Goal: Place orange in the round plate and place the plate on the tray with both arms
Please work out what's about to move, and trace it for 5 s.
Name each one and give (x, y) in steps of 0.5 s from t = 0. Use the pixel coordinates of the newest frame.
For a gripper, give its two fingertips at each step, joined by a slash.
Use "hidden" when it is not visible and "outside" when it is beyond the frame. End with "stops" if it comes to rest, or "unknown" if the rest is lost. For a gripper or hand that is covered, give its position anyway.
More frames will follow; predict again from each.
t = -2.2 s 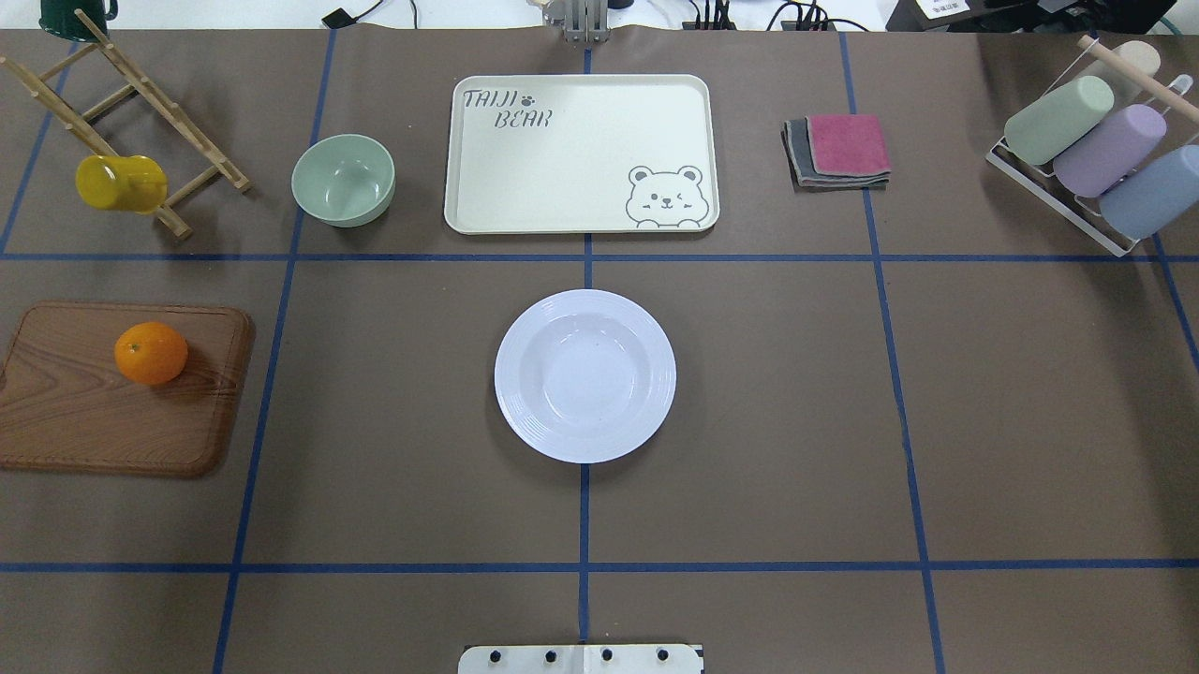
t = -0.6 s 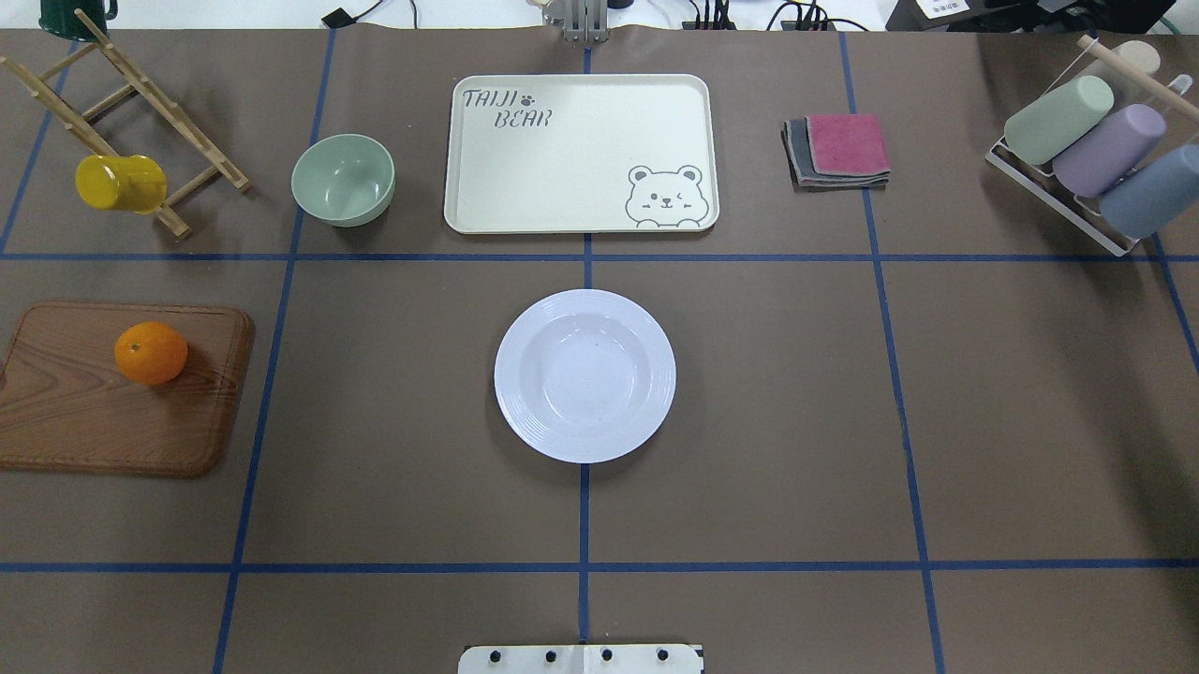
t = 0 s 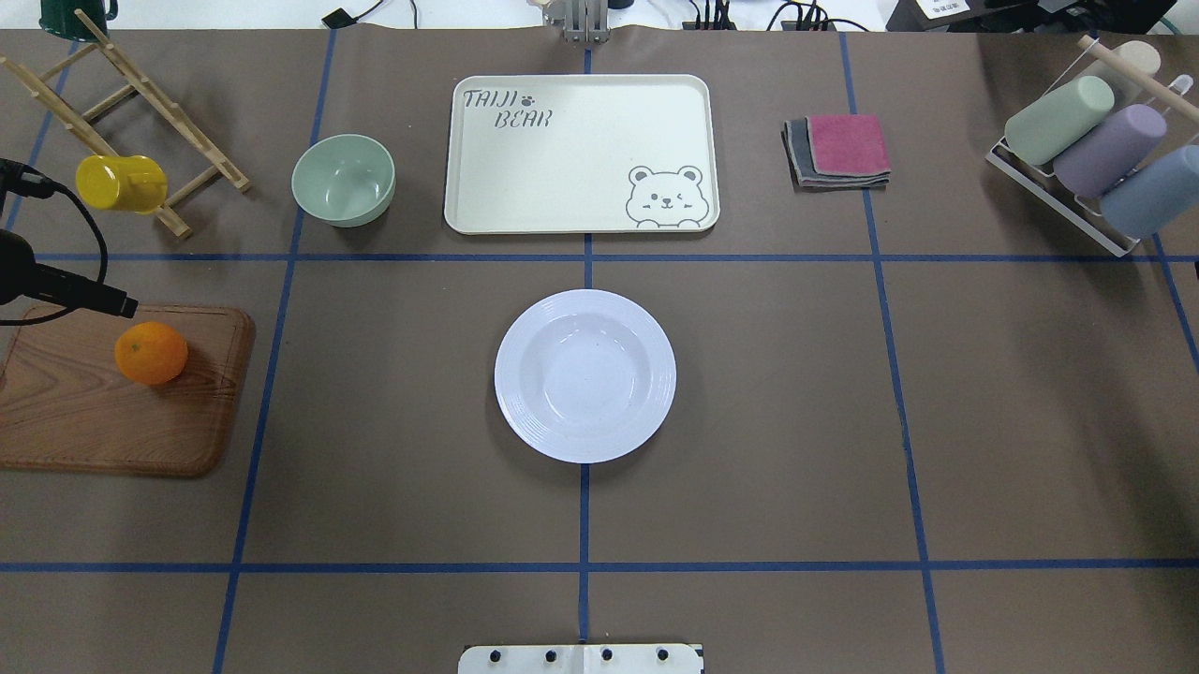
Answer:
orange: (152, 354) (153, 354) (158, 354) (209, 337) (349, 314) (507, 346) (585, 369) stops
robot's left gripper: (81, 294)/(143, 310) (119, 326)/(180, 346) (133, 342)/(190, 362) (170, 338)/(216, 354) (321, 304)/(374, 310) (511, 349)/(568, 348) (562, 366)/(620, 364) (521, 335)/(595, 337) (278, 262)/(355, 284) outside/(35, 236) outside
robot's right gripper: outside outside outside outside (1164, 263)/outside (1103, 256)/(1171, 264) (1086, 255)/(1152, 264) (1042, 228)/(1101, 252) (932, 231)/(977, 282) (812, 318)/(847, 371) (740, 420)/(770, 469)

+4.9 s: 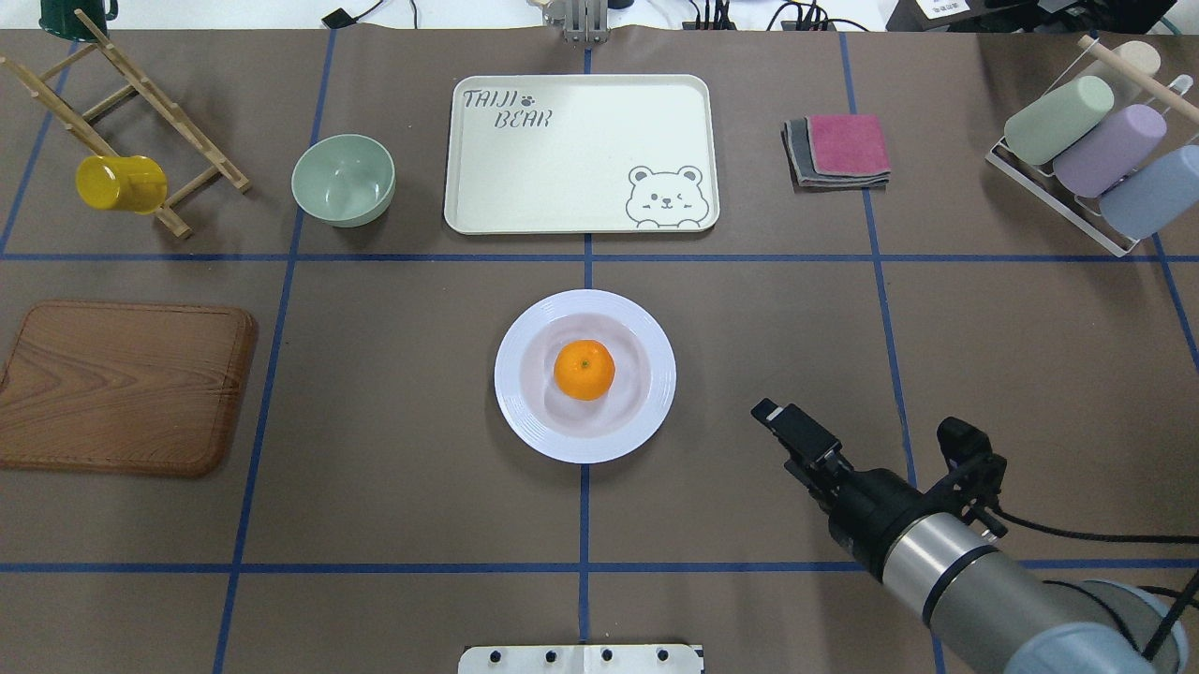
orange: (585, 371) (585, 371) (585, 371) (585, 366) (592, 317) (608, 235) (612, 148) (572, 126) stops
white round plate: (585, 376) (585, 376) (585, 376) (584, 373) (580, 336) (594, 257) (596, 166) (558, 141) (560, 152) stops
robot's right gripper: (757, 405)/(788, 454) (668, 438)/(690, 487) (635, 400)/(651, 443) (626, 376)/(639, 414) (626, 374)/(628, 381) (658, 287)/(659, 294) (633, 193)/(635, 200) (593, 167)/(596, 175) (620, 166)/(661, 208) (786, 128)/(857, 154) (1065, 128)/(1150, 129)

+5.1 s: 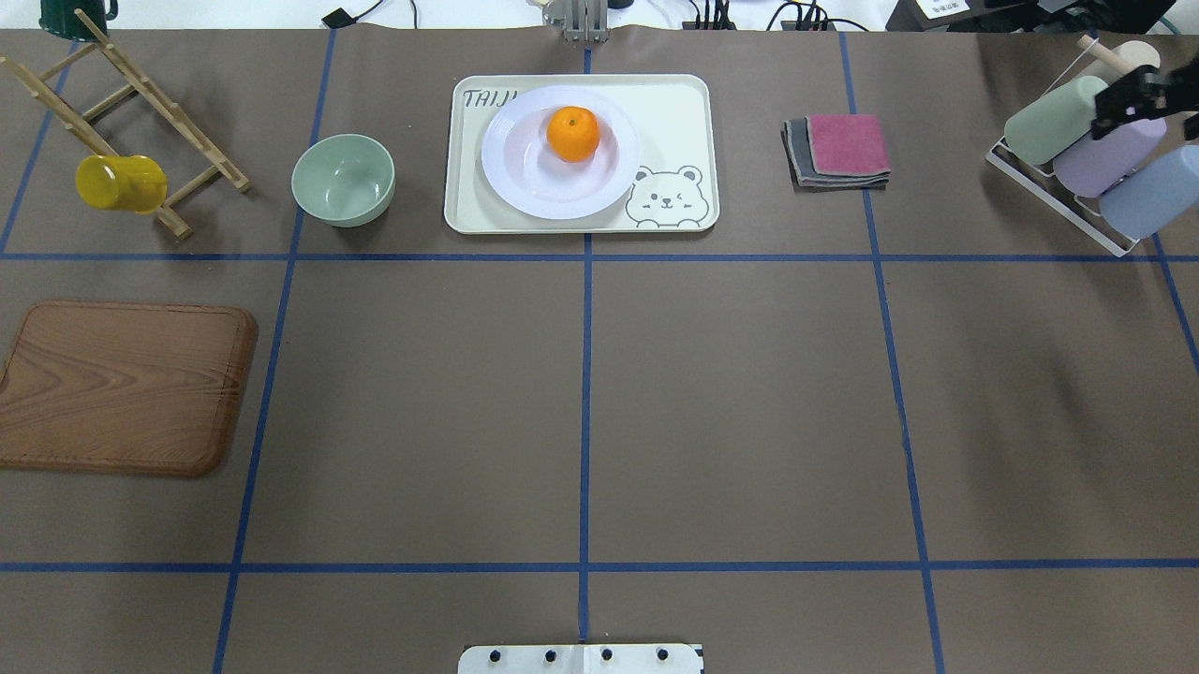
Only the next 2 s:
robot's right gripper: (1097, 134)/(1182, 134) outside outside stops

